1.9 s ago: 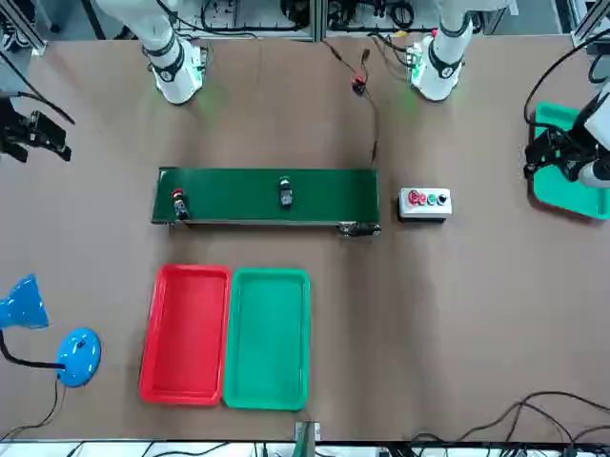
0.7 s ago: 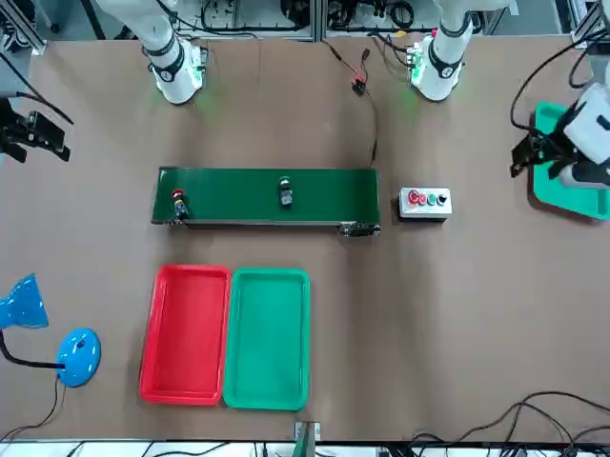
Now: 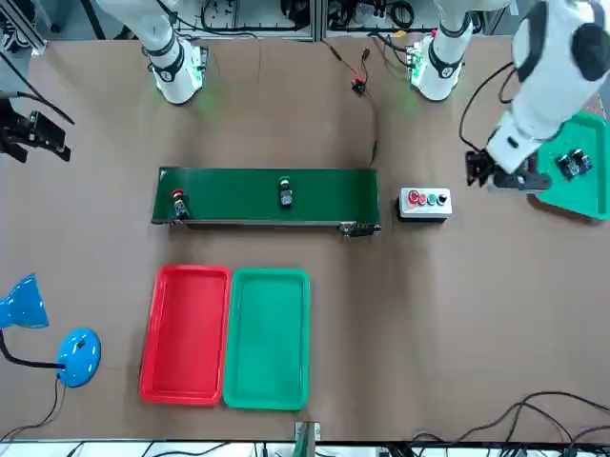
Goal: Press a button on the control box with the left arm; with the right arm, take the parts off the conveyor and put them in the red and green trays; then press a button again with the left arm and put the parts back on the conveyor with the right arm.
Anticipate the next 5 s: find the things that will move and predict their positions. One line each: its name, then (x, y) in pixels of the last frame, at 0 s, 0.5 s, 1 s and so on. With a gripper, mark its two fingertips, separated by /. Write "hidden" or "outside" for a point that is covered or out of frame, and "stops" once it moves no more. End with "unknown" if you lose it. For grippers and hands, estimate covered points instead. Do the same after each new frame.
left gripper: (69, 159)/(64, 145) (70, 159)/(65, 145) (70, 160)/(66, 146) (72, 162)/(67, 148) (72, 163)/(68, 149) (72, 163)/(68, 149) (73, 163)/(68, 149) (77, 163)/(72, 148) (81, 163)/(76, 148) (97, 165)/(92, 149) (131, 169)/(127, 152)
right gripper: (468, 184)/(472, 186) (451, 186)/(454, 188) (440, 189)/(444, 190) (431, 194)/(435, 195) (428, 196)/(432, 197) (426, 197)/(430, 198) (422, 199)/(426, 200) (422, 198)/(426, 199) (428, 195)/(431, 196) (448, 195)/(452, 196) (491, 199)/(495, 202)

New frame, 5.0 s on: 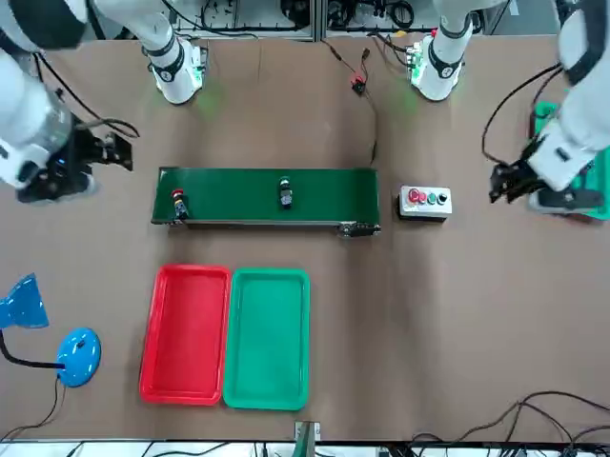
red-capped push-button switch: (180, 205) (180, 205) (180, 205) (180, 205) (180, 205) (180, 205) (181, 211) (183, 220) (185, 228) (194, 274) (193, 300)
left gripper: (131, 169)/(127, 152) (147, 180)/(150, 167) (163, 191)/(173, 182) (173, 198)/(188, 191) (175, 200)/(190, 194) (176, 202)/(192, 196) (177, 210)/(192, 204) (179, 218)/(192, 213) (180, 227)/(192, 223) (189, 273)/(201, 271) (188, 299)/(200, 299)
right gripper: (491, 199)/(495, 202) (504, 177)/(507, 180) (517, 155)/(520, 158) (524, 144)/(527, 147) (522, 149)/(524, 151) (519, 153)/(522, 156) stops

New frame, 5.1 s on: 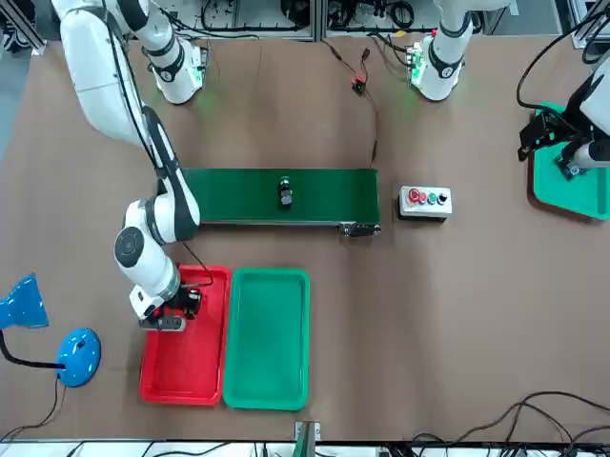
green-capped push-button switch: (285, 192) (285, 192) (285, 192) (285, 192) (285, 192) (285, 192) (285, 192) (285, 195) (284, 202) (284, 209) (267, 262)
left gripper: (187, 303)/(199, 303) (188, 306)/(200, 306) (196, 292)/(216, 293) (223, 252)/(245, 253) (270, 203)/(290, 205) (276, 189)/(297, 190) (277, 190)/(298, 190) (279, 194)/(293, 194) (279, 200)/(292, 201) (278, 207)/(291, 208) (261, 258)/(275, 260)

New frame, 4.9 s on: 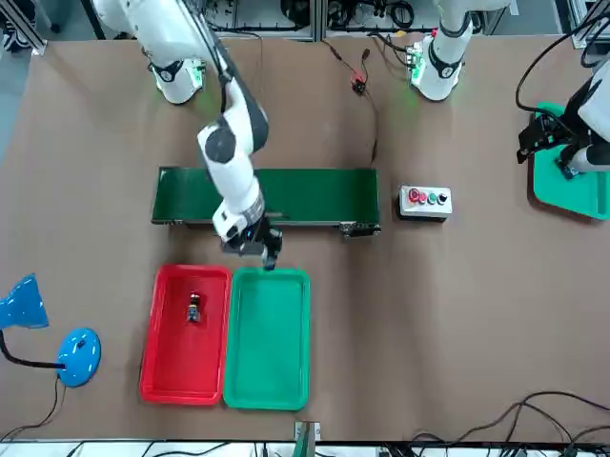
green-capped push-button switch: (270, 254) (260, 287) (261, 299) (259, 304) stops
left gripper: (264, 250)/(277, 252) (254, 284)/(267, 286) (255, 296)/(268, 298) (254, 301)/(267, 303) (247, 302)/(267, 306) (185, 285)/(204, 289) (120, 257)/(129, 252) (74, 205)/(73, 190) (67, 175)/(63, 159) (71, 171)/(66, 155) (71, 171)/(67, 155)
right gripper: (518, 160)/(520, 163) (518, 160)/(520, 163) (518, 160)/(520, 163) (518, 160)/(520, 163) (518, 160)/(520, 163) (518, 160)/(520, 163) (518, 160)/(520, 163) (518, 160)/(520, 163) (517, 158)/(519, 161) (517, 157)/(519, 160) (528, 147)/(531, 149)

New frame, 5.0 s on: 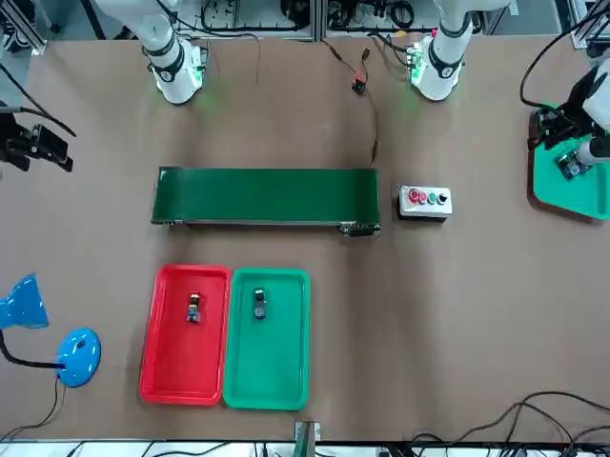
right gripper: (528, 147)/(531, 149) (495, 163)/(498, 165) (462, 179)/(466, 181) (447, 187)/(451, 189) (436, 194)/(439, 194) (431, 197)/(435, 197) (430, 198)/(434, 198) stops

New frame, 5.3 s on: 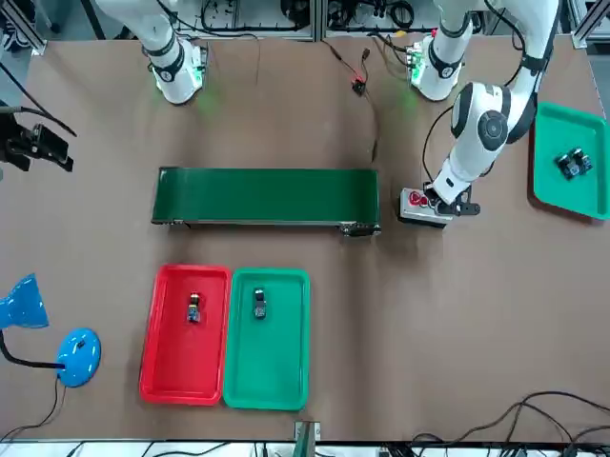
red-capped push-button switch: (193, 308) (193, 308) (193, 308) (193, 308) (193, 308) (193, 308) (193, 308) (193, 308) (194, 308) (177, 283) (160, 259)
left gripper: (71, 171)/(67, 155) (91, 185)/(89, 169) (111, 199)/(111, 184) (131, 212)/(133, 198) (169, 274)/(185, 273) (180, 304)/(200, 303) (183, 309)/(203, 308) (186, 308)/(205, 308) (189, 308)/(201, 308) (171, 284)/(184, 284) (153, 261)/(168, 260)
right gripper: (434, 203)/(437, 204) (457, 193)/(461, 194) (481, 182)/(485, 185) (504, 172)/(508, 175) (507, 171)/(510, 174) (507, 169)/(510, 172) (509, 170)/(512, 173) (512, 170)/(515, 173) (517, 170)/(520, 173) stops

